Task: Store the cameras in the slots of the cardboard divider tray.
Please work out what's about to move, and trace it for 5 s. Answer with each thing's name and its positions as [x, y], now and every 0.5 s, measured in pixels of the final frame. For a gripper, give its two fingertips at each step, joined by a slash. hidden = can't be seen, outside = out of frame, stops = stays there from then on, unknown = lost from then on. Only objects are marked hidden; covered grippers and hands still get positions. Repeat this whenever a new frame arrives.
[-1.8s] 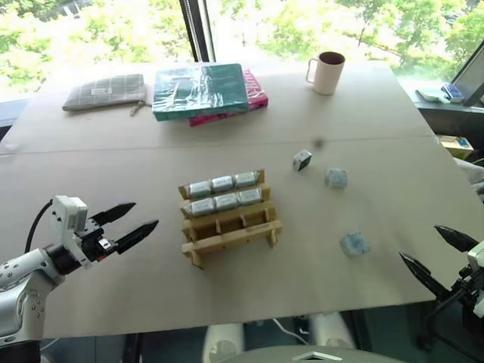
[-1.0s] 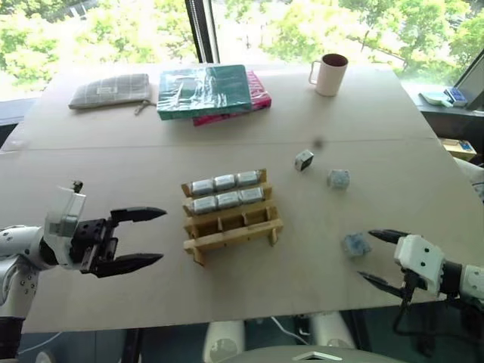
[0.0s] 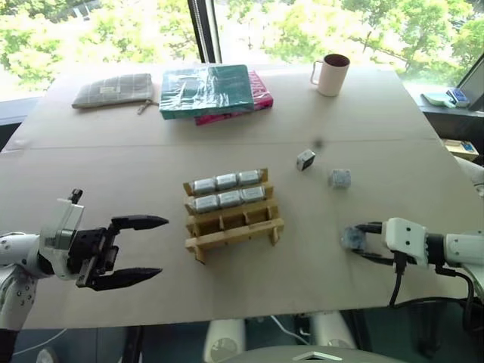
small plastic-wrapped silver camera: [353, 238] [325, 202] [297, 167] [259, 170] [219, 195] [202, 215] [199, 221] stops
cardboard divider tray: [233, 214] [233, 214] [232, 213] [232, 213] [231, 213] [231, 212] [229, 212] [225, 212] stops
left gripper: [169, 222]/[163, 270] [226, 193]/[224, 220] [282, 165]/[286, 171] [262, 169]/[266, 175] [221, 191]/[223, 203] [204, 208]/[202, 223] [197, 196]/[198, 213] [191, 168]/[199, 190] [154, 199]/[164, 223] [147, 212]/[158, 237] [153, 208]/[162, 235]
right gripper: [354, 227]/[352, 250] [325, 188]/[322, 216] [296, 150]/[292, 182] [308, 155]/[298, 194] [321, 172]/[310, 217] [321, 176]/[311, 223] [323, 167]/[309, 210] [328, 154]/[309, 189] [320, 145]/[305, 176] [317, 143]/[304, 173] [327, 158]/[315, 177]

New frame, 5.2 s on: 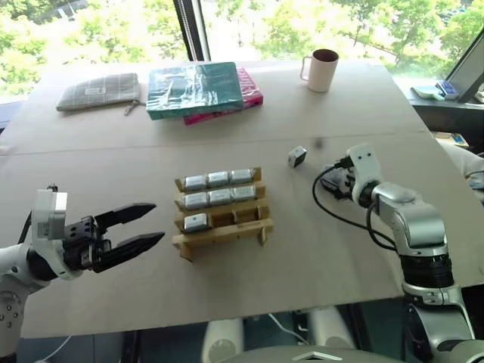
small plastic-wrapped silver camera: [196, 222] [196, 222] [196, 222] [198, 222] [198, 222] [196, 219] [193, 216] [189, 213] stops
small plastic-wrapped silver camera: [332, 175] [323, 171] [294, 166] [268, 173] [234, 195] [221, 206] [218, 208] [216, 210] stops
cardboard divider tray: [222, 212] [222, 212] [222, 212] [225, 212] [225, 212] [223, 210] [220, 208] [216, 205] stops
left gripper: [157, 205]/[165, 233] [193, 190]/[199, 217] [258, 169]/[265, 180] [271, 170]/[276, 177] [236, 190]/[239, 202] [215, 191]/[219, 207] [197, 178]/[204, 197] [179, 166]/[189, 188] [158, 195]/[170, 225] [138, 216]/[152, 255] [143, 215]/[159, 253]
right gripper: [333, 166]/[320, 180] [326, 163]/[315, 178] [296, 153]/[289, 179] [292, 154]/[286, 188] [315, 167]/[307, 211] [318, 163]/[308, 207] [314, 151]/[303, 193] [310, 140]/[298, 178] [300, 141]/[296, 176] [290, 143]/[291, 175] [288, 140]/[287, 170]

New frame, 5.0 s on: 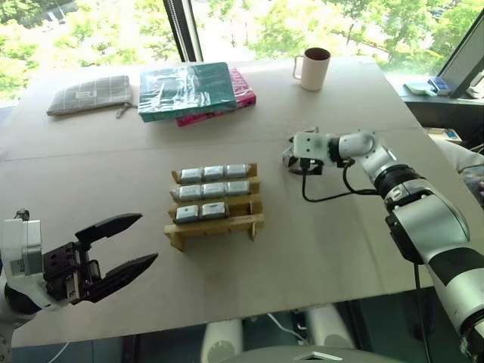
small silver camera with black face: [290, 157] [287, 156] [286, 152] [286, 150] [286, 148] [285, 148] [284, 147] [287, 144] [292, 139] [271, 148] [278, 146]
left gripper: [143, 215]/[159, 253] [150, 214]/[166, 253] [154, 217]/[170, 255] [157, 220]/[173, 257] [159, 220]/[174, 256] [161, 216]/[177, 252] [163, 213]/[179, 250] [173, 206]/[189, 236] [191, 189]/[207, 208] [262, 148]/[271, 150] [282, 142]/[290, 145]
right gripper: [288, 140]/[287, 170] [284, 146]/[284, 163] [282, 143]/[278, 158] [282, 142]/[274, 157] [283, 142]/[271, 156] [287, 143]/[275, 158] [289, 144]/[277, 160] [291, 139]/[280, 156] [298, 130]/[288, 151] [278, 133]/[271, 163] [284, 132]/[278, 160]

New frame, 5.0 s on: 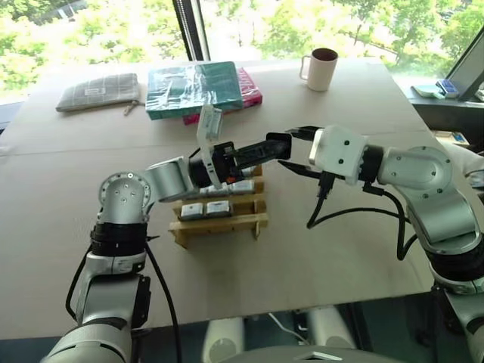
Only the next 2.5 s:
small silver camera with black face: [278, 146] [284, 144] [262, 166] [240, 202] [243, 205] [245, 206]
left gripper: [282, 142]/[290, 145] [275, 143]/[282, 144] [255, 158]/[261, 166] [238, 194]/[238, 206] [239, 187]/[237, 210] [244, 171]/[246, 197]
right gripper: [284, 132]/[278, 160] [290, 130]/[281, 160] [325, 155]/[311, 197] [324, 166]/[311, 212] [326, 167]/[312, 214] [328, 169]/[315, 216]

